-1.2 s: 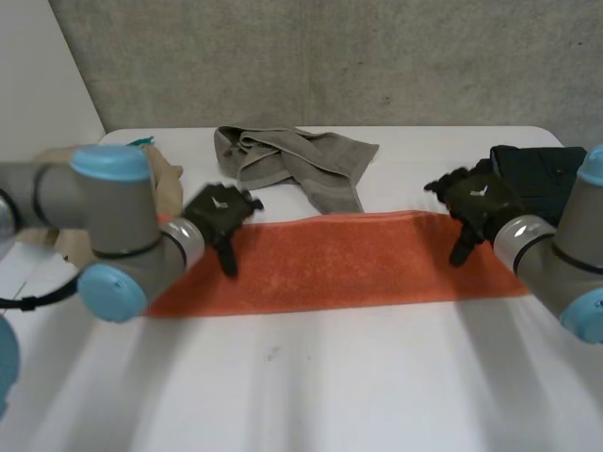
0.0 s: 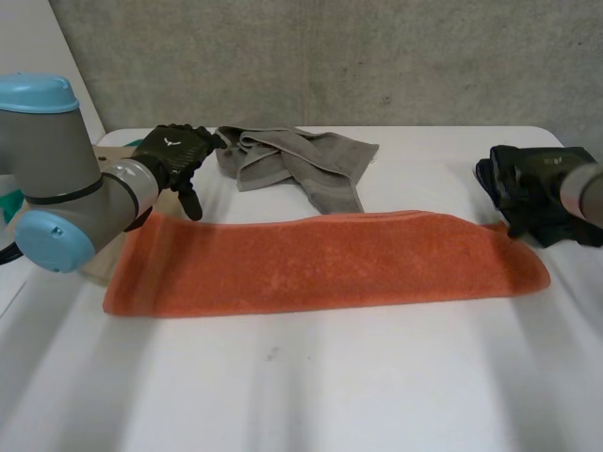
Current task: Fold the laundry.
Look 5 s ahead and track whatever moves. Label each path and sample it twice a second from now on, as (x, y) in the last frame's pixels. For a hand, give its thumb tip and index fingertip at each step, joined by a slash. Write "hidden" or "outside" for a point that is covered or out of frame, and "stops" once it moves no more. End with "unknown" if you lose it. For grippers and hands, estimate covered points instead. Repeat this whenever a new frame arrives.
orange towel: (323, 265) (322, 264) (321, 264) (341, 265) (348, 268) (327, 271) (306, 274) (306, 274) (308, 276) (316, 283) (317, 294)
left robot hand: (195, 217)/(224, 145) (195, 218)/(224, 147) (196, 219)/(224, 149) (197, 219)/(225, 148) (189, 209)/(217, 134) (172, 198)/(199, 116) (203, 230)/(228, 152) (261, 280)/(285, 211) (195, 257)/(213, 185) (196, 254)/(213, 176) (233, 275)/(242, 198)
right robot hand: (514, 234)/(497, 196) (520, 264)/(502, 222) (526, 293)/(507, 249) (561, 276)/(547, 245) (494, 244)/(478, 218) (333, 233)/(299, 189) (326, 288)/(284, 218) (399, 325)/(373, 255) (389, 310)/(367, 270) (278, 318)/(256, 299) (338, 295)/(299, 230)

